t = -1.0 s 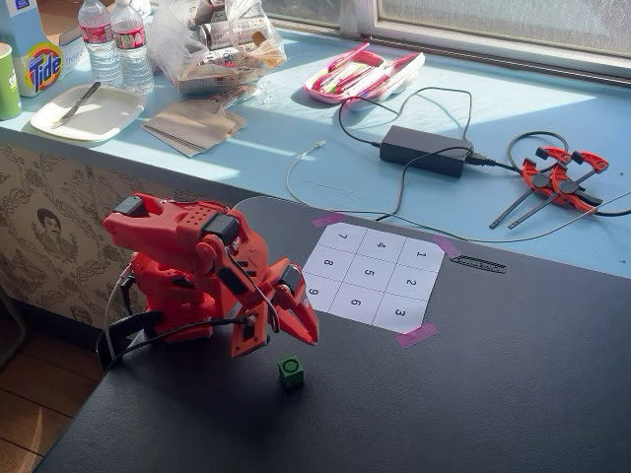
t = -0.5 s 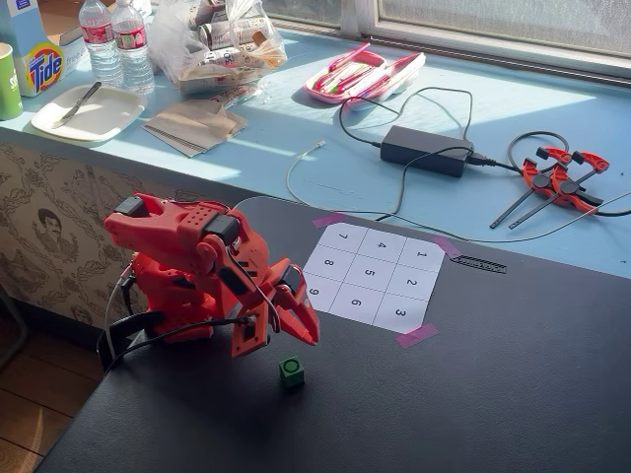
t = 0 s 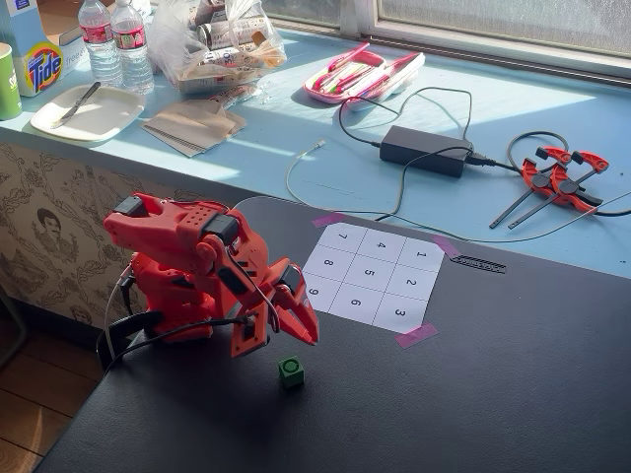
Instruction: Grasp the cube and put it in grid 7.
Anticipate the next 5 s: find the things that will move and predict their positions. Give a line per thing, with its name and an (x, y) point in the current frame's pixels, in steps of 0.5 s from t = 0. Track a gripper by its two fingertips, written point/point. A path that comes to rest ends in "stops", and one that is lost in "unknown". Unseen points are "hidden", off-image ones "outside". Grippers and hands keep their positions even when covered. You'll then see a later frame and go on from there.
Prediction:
small green cube: (291, 371) (291, 371) (291, 371) (291, 371) (291, 371) (291, 371) (291, 371) (291, 371) (291, 360) (337, 309) (365, 247)
red robot gripper: (312, 344)/(317, 343) (312, 343)/(317, 342) (313, 343)/(318, 342) (300, 340)/(305, 338) (278, 334)/(283, 332) (273, 347)/(298, 355) (273, 362)/(316, 379) (277, 370)/(311, 380) (285, 364)/(306, 367) (331, 313)/(350, 309) (360, 258)/(368, 245)

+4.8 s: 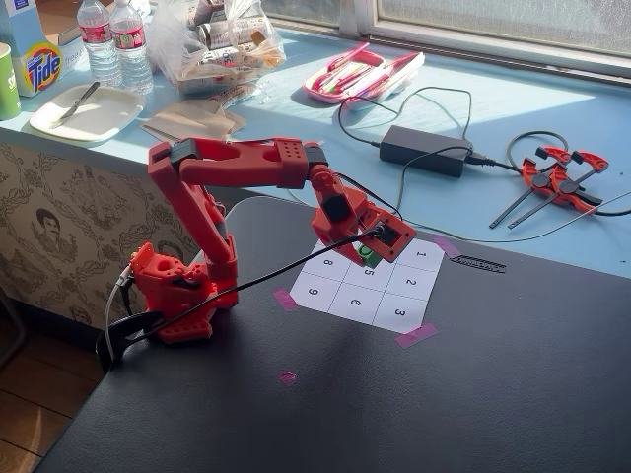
small green cube: (371, 255) (357, 235) (340, 221) (351, 231) stops
red robot gripper: (363, 265)/(375, 252) (355, 247)/(359, 234) (335, 232)/(340, 219) (346, 243)/(350, 225) (346, 233)/(350, 214) (370, 194)/(373, 179) (351, 243)/(355, 234) (326, 302)/(331, 298) (325, 311)/(330, 307) (323, 319)/(328, 316) (322, 324)/(327, 321)

